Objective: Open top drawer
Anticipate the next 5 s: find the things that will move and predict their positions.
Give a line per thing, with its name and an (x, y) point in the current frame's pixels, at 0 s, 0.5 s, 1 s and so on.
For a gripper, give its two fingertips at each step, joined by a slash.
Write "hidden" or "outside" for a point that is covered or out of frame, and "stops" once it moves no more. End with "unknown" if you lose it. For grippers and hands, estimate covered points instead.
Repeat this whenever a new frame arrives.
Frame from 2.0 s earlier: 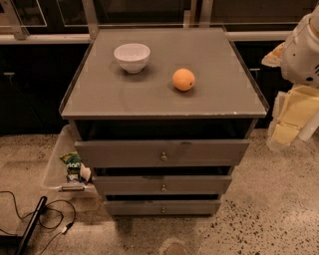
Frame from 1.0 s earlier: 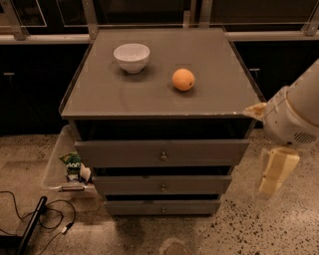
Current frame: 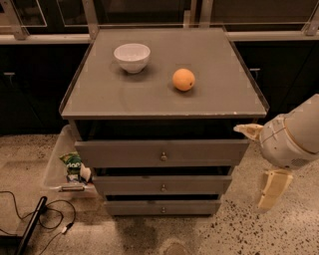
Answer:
robot gripper with yellow fingers: (234, 128)/(261, 208) (229, 128)/(251, 203) (221, 127)/(241, 197) (211, 125)/(229, 192) (206, 126)/(222, 189) (202, 128)/(218, 188) (202, 128)/(217, 186) (202, 129)/(215, 184) (201, 130)/(213, 184) (201, 134)/(209, 175) (200, 138)/(204, 166)

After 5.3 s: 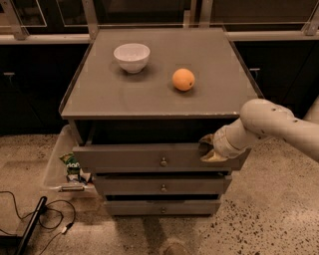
gray top drawer: (162, 149) (162, 150) (162, 150) (162, 153) (163, 156) (163, 158) (162, 158) (163, 158) (163, 160) stops
robot gripper with yellow fingers: (200, 141)/(201, 159) (200, 141)/(201, 160) (200, 141)/(202, 160) (204, 147)/(206, 168) (207, 152)/(209, 173) (208, 156)/(210, 176) (207, 156)/(209, 176) (208, 157)/(210, 177) (210, 159)/(212, 179) stops

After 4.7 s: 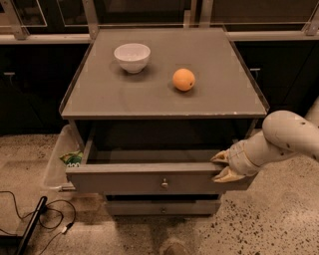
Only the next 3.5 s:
gray top drawer: (162, 161) (162, 162) (162, 163) (163, 164) (163, 167) (162, 175) stops
robot gripper with yellow fingers: (211, 160)/(213, 180) (211, 161)/(213, 181) (212, 162)/(218, 192) (214, 160)/(231, 204) (221, 170)/(227, 198) (223, 183)/(229, 204) stops

